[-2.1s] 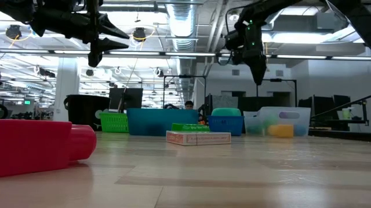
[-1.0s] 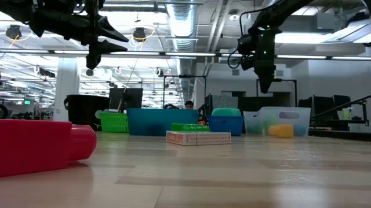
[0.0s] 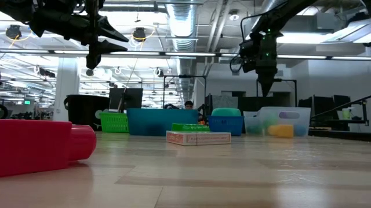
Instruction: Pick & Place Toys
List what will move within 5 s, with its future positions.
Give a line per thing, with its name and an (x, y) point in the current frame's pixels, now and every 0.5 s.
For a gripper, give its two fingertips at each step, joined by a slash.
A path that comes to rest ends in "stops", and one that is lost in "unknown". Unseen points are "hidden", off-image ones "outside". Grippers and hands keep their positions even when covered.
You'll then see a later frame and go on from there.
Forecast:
clear plastic bin: (278, 122) (278, 122) (277, 122) (277, 122) (278, 122) (280, 122) (281, 122) (284, 122) stops
robot's right gripper: (262, 94)/(263, 98) (278, 111)/(273, 110) (270, 112)/(265, 111) (272, 116)/(267, 115) (272, 115)/(271, 114) (273, 96)/(272, 96) (270, 104)/(270, 105) (280, 110)/(279, 113) (280, 109)/(280, 112) (284, 96)/(281, 102) (278, 102)/(277, 107)

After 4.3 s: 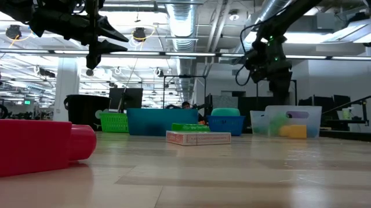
clear plastic bin: (286, 122) (286, 122) (286, 122) (287, 122) (289, 122) (290, 122) (291, 122) (292, 122) stops
robot's right gripper: (283, 101)/(282, 107) (283, 99)/(281, 105) (274, 102)/(270, 106) (270, 102)/(268, 107) (278, 107)/(275, 112) (283, 106)/(278, 111) (276, 105)/(272, 108) (285, 109)/(278, 114) (287, 115)/(281, 119) (283, 115)/(282, 119) (287, 120)/(283, 121)

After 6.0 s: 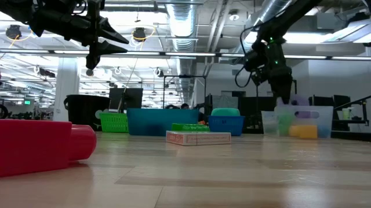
purple plush die: (293, 109) (259, 79) (240, 76) (230, 85) (230, 94) (229, 95) stops
robot's left gripper: (128, 51)/(129, 44) (128, 51)/(129, 44) (128, 51)/(129, 44) (128, 51)/(129, 44) (128, 51)/(129, 44) (128, 51)/(129, 44) (128, 51)/(129, 44) (128, 51)/(129, 44) (129, 49)/(130, 41) (130, 46)/(132, 39) (129, 36)/(128, 27)
robot's right gripper: (286, 106)/(285, 108) (256, 76)/(259, 79) (229, 62)/(233, 67) (223, 82)/(226, 86) (223, 87)/(226, 90) (222, 87)/(226, 90) (223, 87)/(227, 90) (220, 73)/(223, 77) (212, 45)/(218, 51) outside/(222, 1) outside

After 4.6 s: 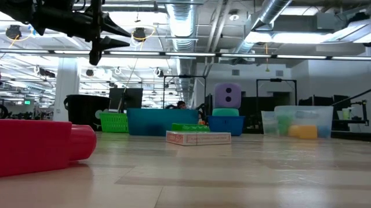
white and orange cardboard box: (198, 138) (198, 138) (198, 138) (198, 138) (198, 138) (198, 138) (198, 138) (200, 138) (201, 139) (208, 133) (170, 28)
robot's left gripper: (130, 45)/(132, 37) (128, 34)/(127, 25) (127, 31)/(126, 21) (144, 17)/(144, 5) (152, 3)/outside (152, 7)/outside (152, 5)/outside outside outside outside (118, 1)/outside
robot's right gripper: outside outside outside/(224, 19) (259, 39)/(266, 84) (266, 63)/(246, 83) (241, 104)/(227, 108) (214, 114)/(202, 113) (217, 142)/(199, 137) (216, 145)/(204, 142) (217, 138)/(210, 138) (178, 34)/(182, 47)

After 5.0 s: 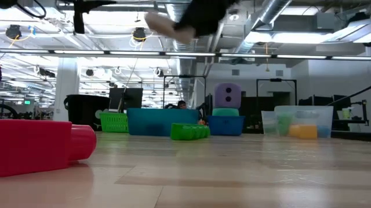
white and orange cardboard box: (170, 28) (167, 21) (165, 13) (165, 11) (164, 12) (162, 13) (162, 21) (141, 44) (125, 66) (124, 84) (124, 103)
robot's left gripper: (118, 1)/outside (123, 4)/outside (128, 20)/outside (147, 26)/outside (155, 32)/(157, 5) (156, 19)/(157, 13) (157, 28)/(157, 22) (145, 52)/(146, 48) (120, 56)/(122, 53) (117, 77)/(118, 78) (124, 79)/(127, 81)
robot's right gripper: (178, 34)/(182, 47) outside/(168, 5) (172, 14)/(175, 22) (171, 12)/(174, 21) (172, 12)/(174, 21) (169, 8)/(174, 20) (169, 4)/(174, 18) outside outside stops

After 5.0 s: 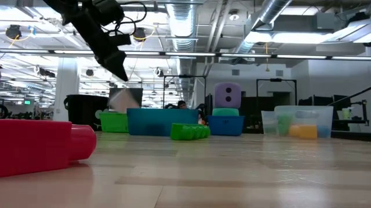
robot's left gripper: (124, 79)/(127, 81) (123, 71)/(131, 70) (142, 45)/(147, 31) (164, 76)/(172, 59) (169, 105)/(182, 90) (176, 114)/(190, 99) (177, 126)/(192, 110) (179, 125)/(190, 112) (178, 124)/(181, 121) (183, 120)/(186, 117) (178, 125)/(191, 112)
robot's right gripper: outside outside outside outside/(208, 1) outside outside stops

